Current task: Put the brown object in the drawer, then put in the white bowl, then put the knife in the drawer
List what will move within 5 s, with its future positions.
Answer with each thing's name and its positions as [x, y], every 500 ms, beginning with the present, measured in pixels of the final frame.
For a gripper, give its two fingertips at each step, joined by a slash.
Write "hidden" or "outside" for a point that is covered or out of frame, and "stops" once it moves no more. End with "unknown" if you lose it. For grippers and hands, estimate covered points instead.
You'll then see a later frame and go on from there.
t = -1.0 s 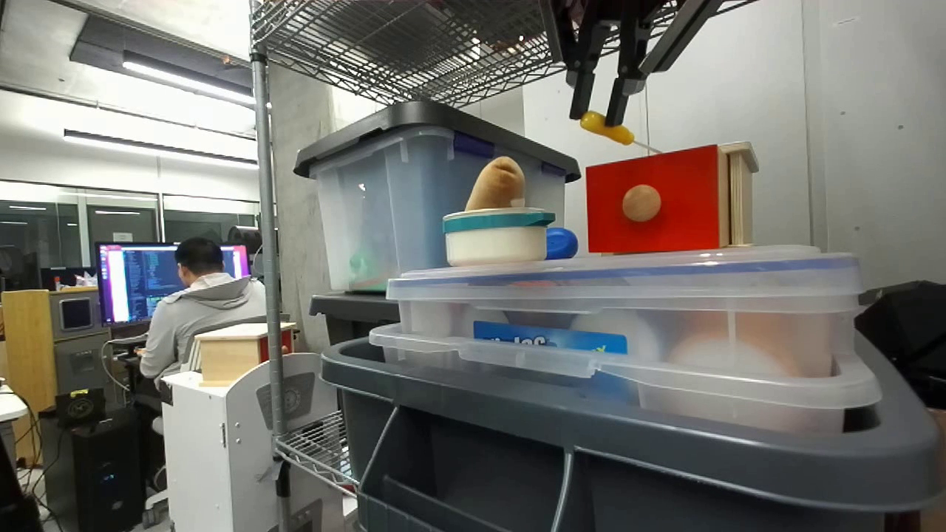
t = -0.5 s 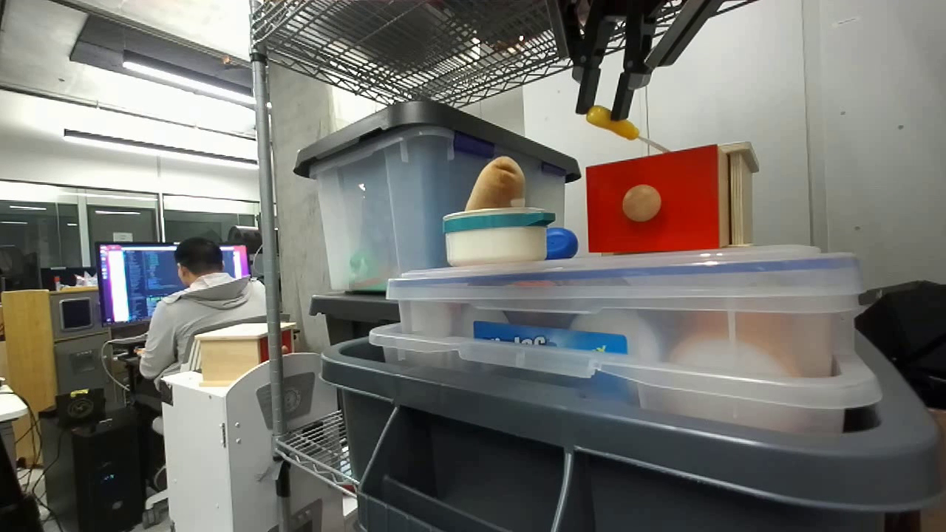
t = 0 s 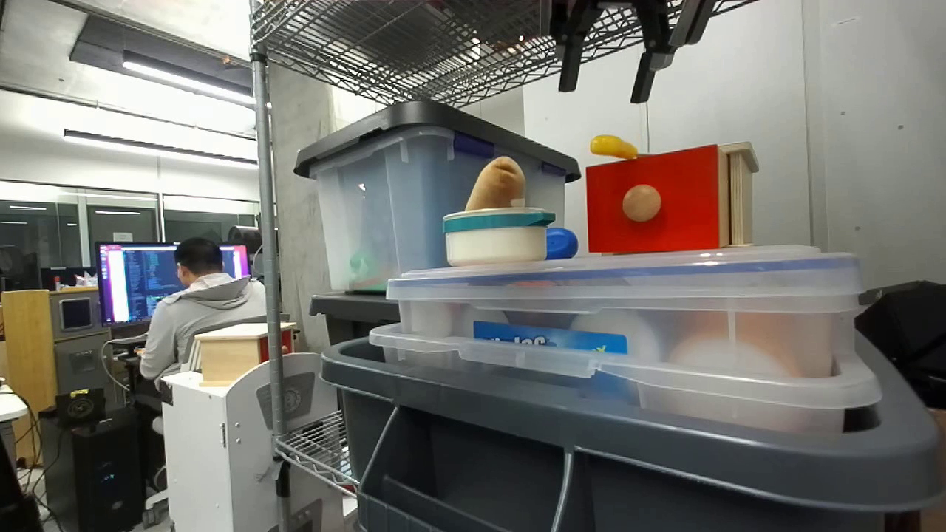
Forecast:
gripper: [635, 103]/[569, 93] [650, 88]/[563, 77] [646, 87]/[559, 74] [650, 90]/[561, 78] [634, 78]/[540, 70] [551, 54]/[460, 48] [430, 28]/[339, 25] [401, 25]/[291, 41] [529, 24]/[384, 74] [559, 29]/[412, 82] [559, 29]/[412, 82]

